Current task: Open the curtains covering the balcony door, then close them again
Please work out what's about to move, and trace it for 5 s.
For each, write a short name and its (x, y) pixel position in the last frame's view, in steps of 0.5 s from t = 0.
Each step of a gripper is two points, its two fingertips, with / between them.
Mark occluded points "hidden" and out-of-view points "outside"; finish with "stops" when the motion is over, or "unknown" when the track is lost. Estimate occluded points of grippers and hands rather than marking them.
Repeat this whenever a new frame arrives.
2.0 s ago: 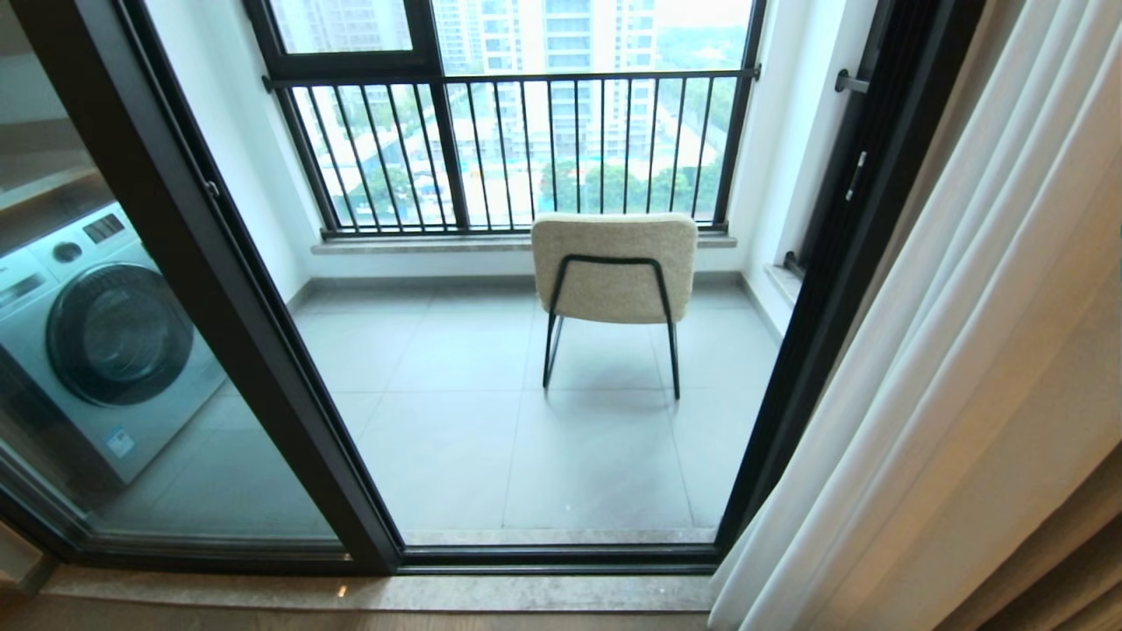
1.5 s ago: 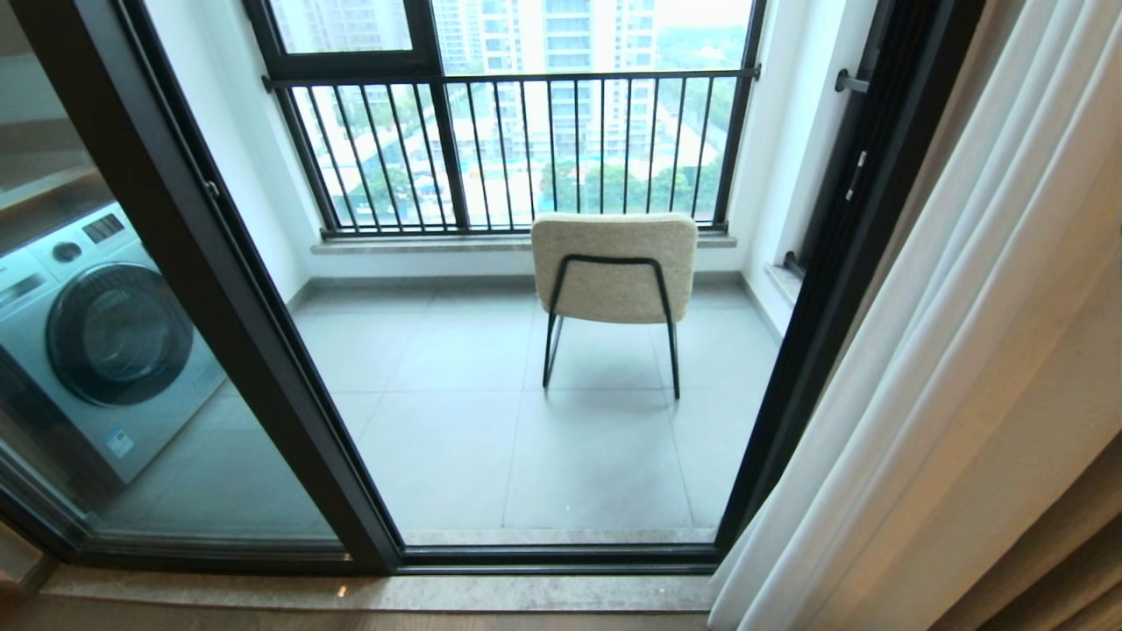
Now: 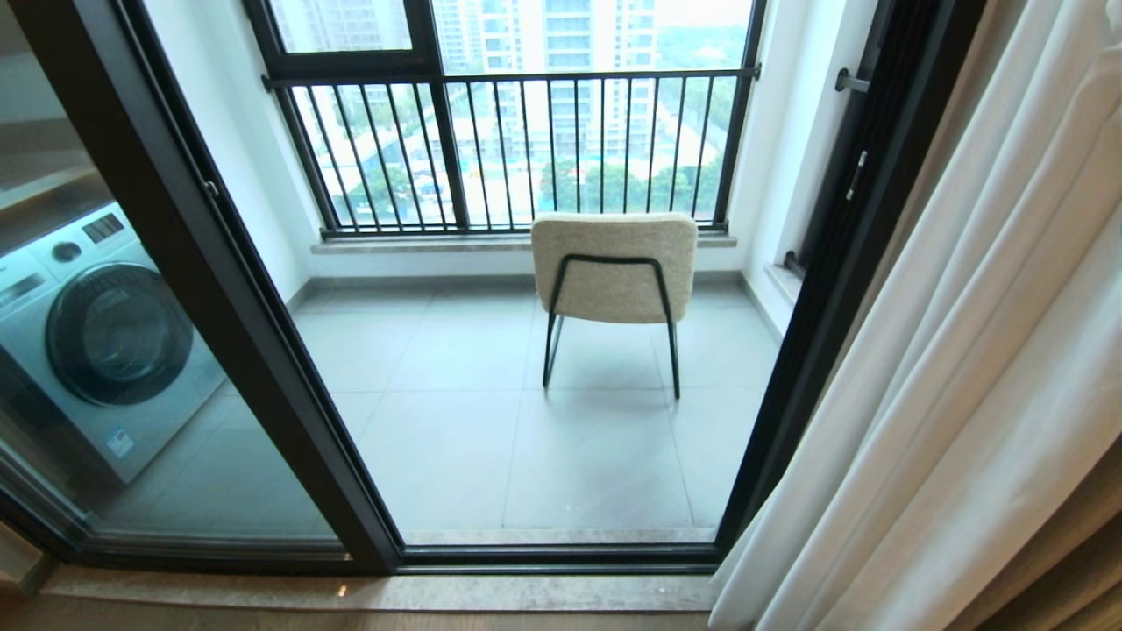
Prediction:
white sheer curtain: (968, 354) (960, 345) (946, 336) (938, 330) (937, 326) (940, 328) (941, 328) (941, 328) (939, 327) (943, 326) (964, 335)

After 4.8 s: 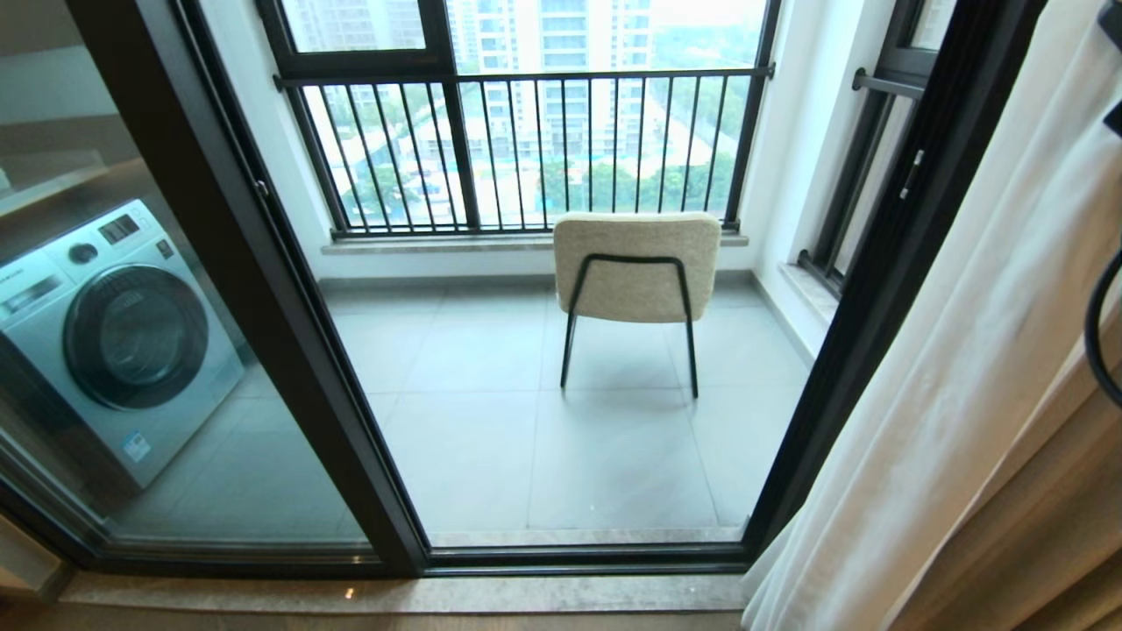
white sheer curtain: (959, 324) (970, 349) (957, 347) (947, 360) (942, 363) (939, 362) (937, 359) (935, 355) (934, 353) (932, 351) (928, 346)

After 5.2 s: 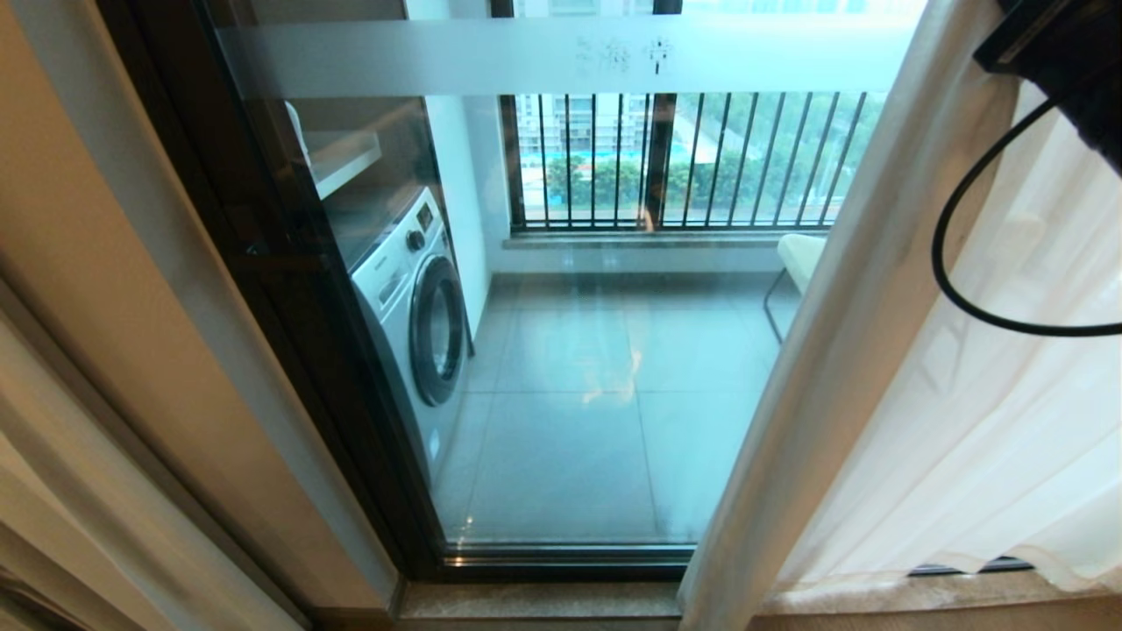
white sheer curtain: (926, 344) (914, 349) (921, 349) (914, 339) (892, 325) (871, 312) (854, 303) (849, 301) (863, 304) (877, 309) (891, 316)

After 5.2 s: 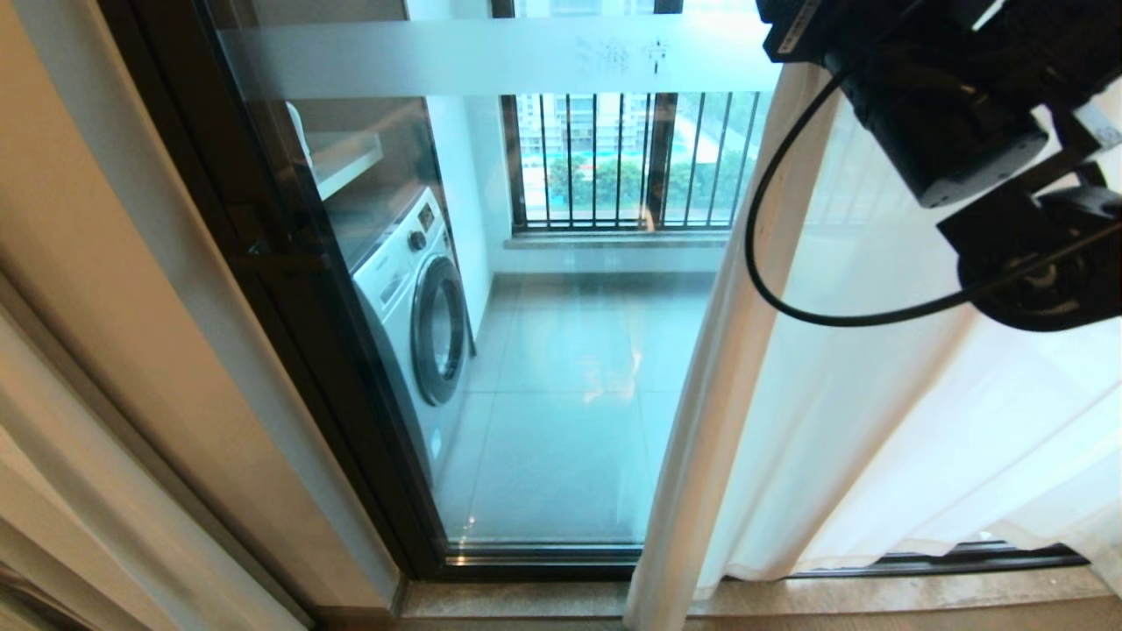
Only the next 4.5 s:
white sheer curtain: (898, 319) (938, 355) (975, 384) (993, 388) (1000, 392) (997, 393) (990, 387) (982, 379) (984, 380) (992, 387)
black robot gripper: outside outside (971, 107)/(1117, 101) (1066, 202)/(1120, 202) outside outside outside outside outside outside

